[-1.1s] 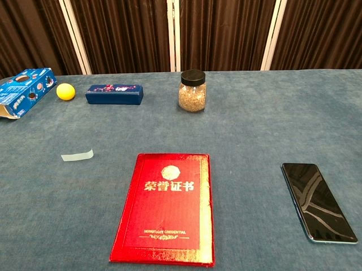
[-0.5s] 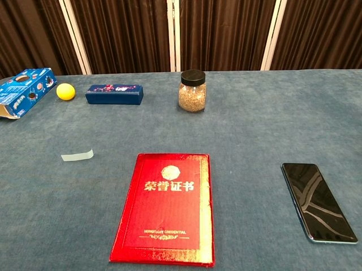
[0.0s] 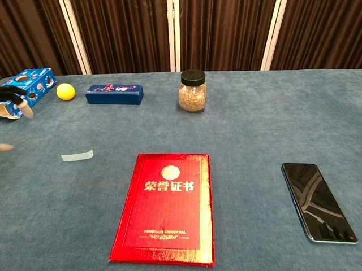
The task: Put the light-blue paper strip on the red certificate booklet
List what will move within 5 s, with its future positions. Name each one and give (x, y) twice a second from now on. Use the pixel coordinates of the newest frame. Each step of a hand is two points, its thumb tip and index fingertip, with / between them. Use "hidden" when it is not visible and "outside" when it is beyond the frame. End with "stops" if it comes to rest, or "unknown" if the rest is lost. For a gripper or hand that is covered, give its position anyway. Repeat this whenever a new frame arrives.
light-blue paper strip: (78, 156) (78, 156) (78, 156) (79, 155) (107, 158) (151, 165) (166, 177) (162, 184) stops
left robot hand: (12, 147)/(31, 116) (51, 149)/(57, 143) (63, 157)/(68, 152) (68, 156)/(70, 153) (96, 156)/(98, 153) (143, 157)/(146, 155) (158, 166)/(161, 163) (145, 160)/(193, 120) (59, 106)/(90, 34) outside outside
right robot hand: outside outside outside outside outside outside outside outside outside (355, 125)/(315, 104) (271, 128)/(240, 140)

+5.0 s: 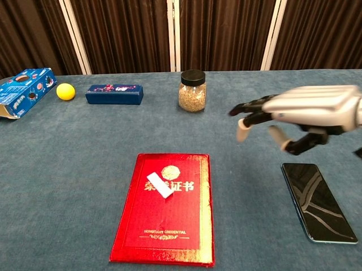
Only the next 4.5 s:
light-blue paper strip: (160, 185) (160, 185) (165, 184) (167, 187) stops
right robot hand: (271, 128)/(240, 140) (196, 164)/(176, 180) (185, 181)/(168, 196) (189, 185)/(171, 199) (186, 186)/(170, 200) (184, 187)/(169, 200) (186, 188)/(171, 201) (195, 166)/(175, 180) (206, 127)/(179, 144) (322, 126)/(283, 62)

